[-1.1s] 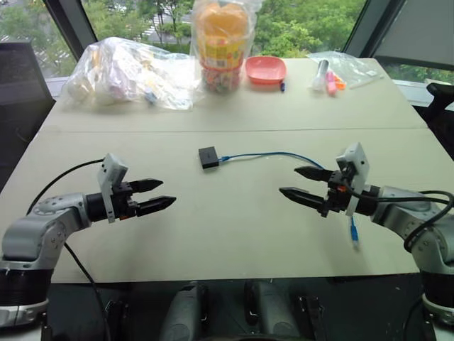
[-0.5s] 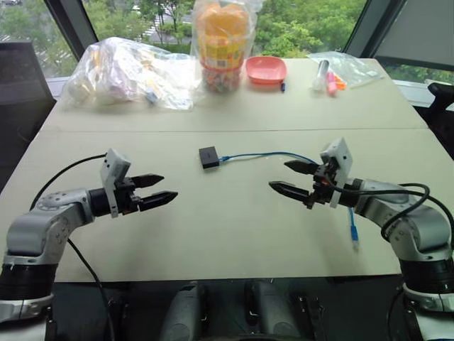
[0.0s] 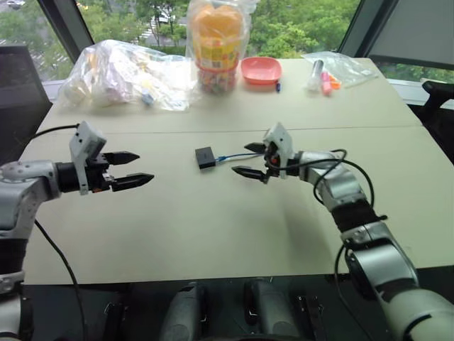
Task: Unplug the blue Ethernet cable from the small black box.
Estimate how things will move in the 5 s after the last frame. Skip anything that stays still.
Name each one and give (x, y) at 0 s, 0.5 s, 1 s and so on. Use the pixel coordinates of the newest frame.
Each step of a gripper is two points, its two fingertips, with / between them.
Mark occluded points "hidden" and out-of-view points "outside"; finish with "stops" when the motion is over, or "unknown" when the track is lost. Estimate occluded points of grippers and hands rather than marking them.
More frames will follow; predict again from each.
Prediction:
small black box: (208, 158) (206, 156) (212, 140) (221, 116) (216, 118) (212, 120) (211, 117) (217, 115) (217, 112) (215, 111) (209, 111)
blue Ethernet cable: (310, 161) (308, 164) (310, 159) (316, 148) (314, 149) (311, 151) (309, 148) (314, 144) (315, 142) (321, 136) (319, 135)
left gripper: (140, 156)/(155, 176) (131, 165)/(148, 184) (144, 140)/(159, 153) (182, 100)/(190, 107) (207, 107)/(213, 115) (213, 109)/(217, 113) (212, 106)/(216, 109) (214, 103)/(219, 105) (214, 101)/(219, 101) (212, 99)/(217, 100) (206, 99)/(211, 99)
right gripper: (244, 146)/(231, 168) (223, 150)/(216, 164) (225, 144)/(224, 149) (236, 119)/(236, 125) (231, 121)/(232, 128) (239, 127)/(232, 137) (245, 126)/(233, 139) (227, 118)/(227, 127) (230, 115)/(228, 122) (230, 111)/(230, 114) (228, 109)/(228, 112)

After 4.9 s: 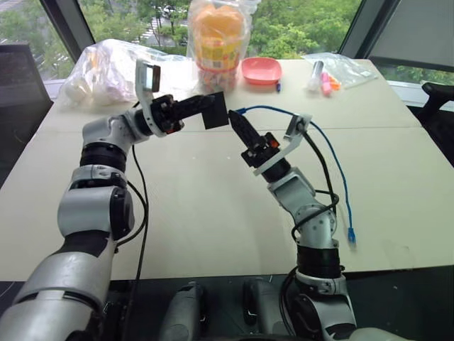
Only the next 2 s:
small black box: (214, 110) (212, 120) (216, 131) (225, 146) (228, 156)
blue Ethernet cable: (323, 135) (344, 133) (375, 131) (362, 152) (356, 160)
left gripper: (211, 99)/(216, 99) (211, 109)/(216, 113) (218, 123)/(223, 129) (227, 138)/(233, 145) (229, 142)/(236, 154)
right gripper: (229, 110)/(228, 114) (250, 116)/(249, 120) (278, 126)/(277, 129) (275, 146)/(260, 155) (273, 153)/(253, 166)

